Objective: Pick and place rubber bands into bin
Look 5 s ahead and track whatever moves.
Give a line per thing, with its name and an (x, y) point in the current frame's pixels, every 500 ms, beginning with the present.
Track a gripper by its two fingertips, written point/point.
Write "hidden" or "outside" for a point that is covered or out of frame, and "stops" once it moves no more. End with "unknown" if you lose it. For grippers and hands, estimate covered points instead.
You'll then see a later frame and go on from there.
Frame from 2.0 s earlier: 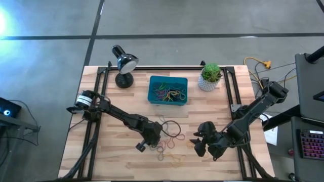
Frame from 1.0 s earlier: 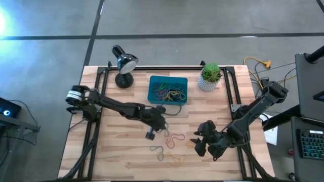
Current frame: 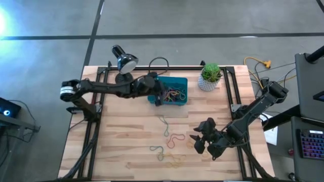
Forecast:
robot's left gripper: (168, 88)/(168, 88) (163, 82)/(163, 82) (159, 80)/(159, 80) (167, 97)/(167, 97) (166, 123)/(166, 123) (165, 125)/(165, 125) (171, 123)/(167, 127) (170, 123)/(166, 127) (165, 125)/(162, 129) (159, 127)/(157, 131) (162, 126)/(160, 130)
robot's right gripper: (190, 135)/(193, 130) (190, 134)/(193, 129) (190, 134)/(193, 129) (190, 133)/(193, 128) (191, 131)/(194, 126) stops

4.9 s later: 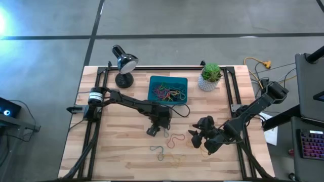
teal rubber band: (165, 126) (165, 126) (165, 127) (168, 126) (173, 118) (174, 104) (172, 93) stops
robot's left gripper: (161, 126)/(159, 130) (163, 127)/(162, 130) (163, 129)/(163, 129) (166, 126)/(166, 126) (174, 119)/(174, 119) (176, 101)/(176, 101) (172, 82)/(172, 82) (172, 84)/(172, 84) (173, 83)/(173, 83) (173, 84)/(174, 86) (167, 103)/(167, 106)
robot's right gripper: (188, 130)/(192, 126) (188, 130)/(192, 125) (188, 130)/(192, 125) (188, 130)/(192, 125) (188, 130)/(192, 126) (188, 130)/(192, 126) (188, 129)/(191, 125) (188, 129)/(192, 125) (188, 129)/(191, 125) (188, 129)/(191, 125) (191, 141)/(194, 136)

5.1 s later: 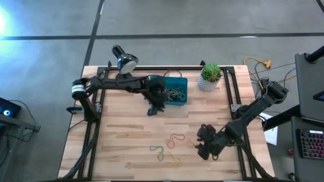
robot's left gripper: (165, 107)/(164, 110) (160, 122)/(159, 125) (147, 127)/(147, 130) (137, 129)/(137, 132) (137, 128)/(137, 130) (138, 126)/(139, 129) (138, 126)/(139, 129) (139, 126)/(139, 129) (139, 126)/(139, 128) (141, 126)/(141, 128) (143, 126)/(143, 128)
robot's right gripper: (194, 146)/(196, 140) (198, 149)/(200, 143) (199, 151)/(201, 145) (200, 148)/(202, 143) (199, 147)/(200, 142) (198, 146)/(199, 143) (196, 150)/(197, 147) (197, 150)/(198, 147) (199, 149)/(199, 149) (200, 147)/(200, 147) (194, 151)/(194, 151)

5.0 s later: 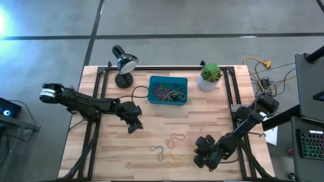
yellow rubber band: (195, 149) (189, 150) (181, 149) (172, 143) (171, 121) (170, 99) (168, 90) (168, 89) (168, 90) stops
robot's left gripper: (143, 126)/(143, 128) (143, 125)/(143, 128) (144, 125)/(144, 127) (144, 125)/(144, 127) (147, 124)/(147, 127) (147, 124)/(147, 127) (149, 122)/(149, 125) (151, 118)/(152, 120) (152, 110)/(153, 113) (153, 110)/(153, 112) (155, 122)/(155, 125)
robot's right gripper: (194, 151)/(194, 151) (189, 151)/(189, 151) (181, 149)/(182, 149) (173, 142)/(173, 142) (163, 125)/(163, 125) (167, 102)/(167, 102) (171, 90)/(171, 90) (172, 87)/(172, 87) (173, 86)/(173, 86) (170, 94)/(171, 90) (170, 117)/(170, 112)

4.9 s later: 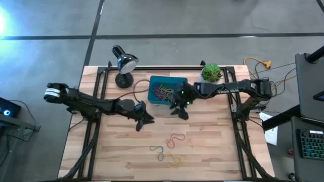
yellow rubber band: (169, 157) (169, 157) (169, 157) (169, 157) (169, 157) (168, 157) (168, 157) (167, 154) (167, 150) (169, 132) (170, 110)
robot's left gripper: (155, 118)/(155, 120) (153, 137)/(152, 139) (151, 140)/(149, 143) (153, 130)/(151, 133) stops
robot's right gripper: (170, 113)/(169, 109) (172, 127)/(173, 123) (175, 149)/(175, 144) (171, 154)/(171, 150) (164, 156)/(164, 152) (165, 156)/(165, 153) (167, 154)/(167, 154) (165, 154)/(165, 154) (165, 149)/(165, 149) (168, 140)/(168, 140) (167, 112)/(167, 112)

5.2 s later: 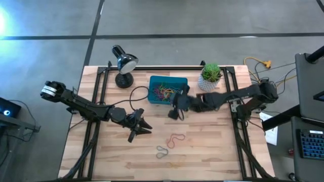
yellow rubber band: (171, 102) (173, 97) (175, 92) (174, 92) stops
robot's left gripper: (152, 129)/(152, 132) (153, 128)/(152, 131) (153, 127)/(153, 130) (153, 127)/(153, 130) (153, 127)/(153, 130) (155, 138)/(154, 141) (161, 143)/(159, 146) (165, 148)/(163, 151) (168, 150)/(167, 153) stops
robot's right gripper: (167, 99)/(167, 99) (169, 83)/(169, 83) (174, 84)/(174, 84) (174, 85)/(174, 85) (171, 90)/(173, 87) (170, 114)/(170, 110) (181, 129)/(180, 126) (189, 139)/(189, 137) (191, 144)/(191, 142) stops

